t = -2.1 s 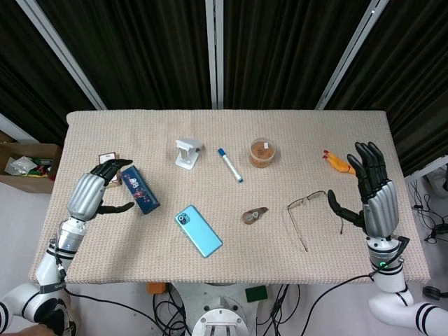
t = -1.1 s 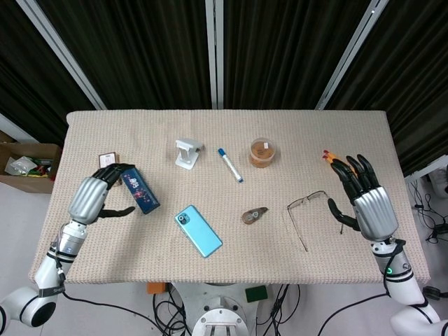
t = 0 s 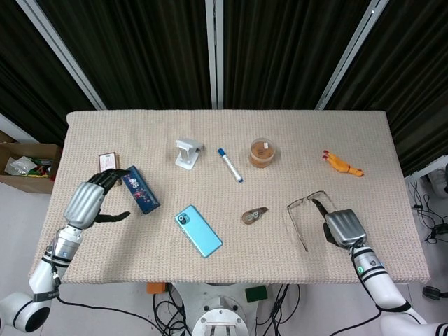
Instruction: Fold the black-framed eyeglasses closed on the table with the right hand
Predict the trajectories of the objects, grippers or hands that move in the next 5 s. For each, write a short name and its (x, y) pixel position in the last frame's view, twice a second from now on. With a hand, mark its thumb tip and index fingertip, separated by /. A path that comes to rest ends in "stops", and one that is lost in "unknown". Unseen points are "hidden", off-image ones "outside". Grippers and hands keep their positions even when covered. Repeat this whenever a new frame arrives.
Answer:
black-framed eyeglasses: (314, 216) (314, 216) (313, 212) (309, 201) (306, 194) (305, 192) (305, 192) (304, 193) (300, 194) stops
right robot hand: (326, 223)/(312, 200) (321, 222)/(308, 199) (316, 218)/(303, 197) (313, 214)/(301, 191) (317, 213)/(303, 189) (342, 215)/(330, 188) (361, 200)/(353, 173) (347, 193)/(338, 169) (325, 199)/(311, 176) (314, 203)/(300, 182) (309, 205)/(295, 184)

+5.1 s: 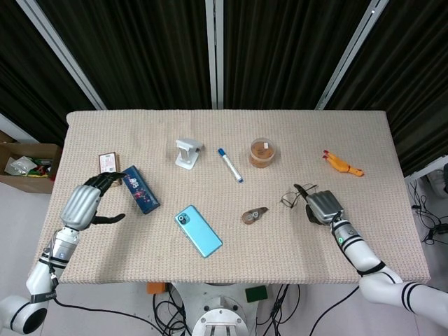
right robot hand: (308, 205)/(294, 185) (305, 205)/(290, 185) (310, 204)/(295, 181) (308, 213)/(291, 189) (289, 223)/(269, 201) (288, 214)/(271, 192) (300, 208)/(286, 186) (308, 206)/(294, 185) (309, 211)/(296, 189) (310, 214)/(297, 192) (310, 216)/(296, 194)

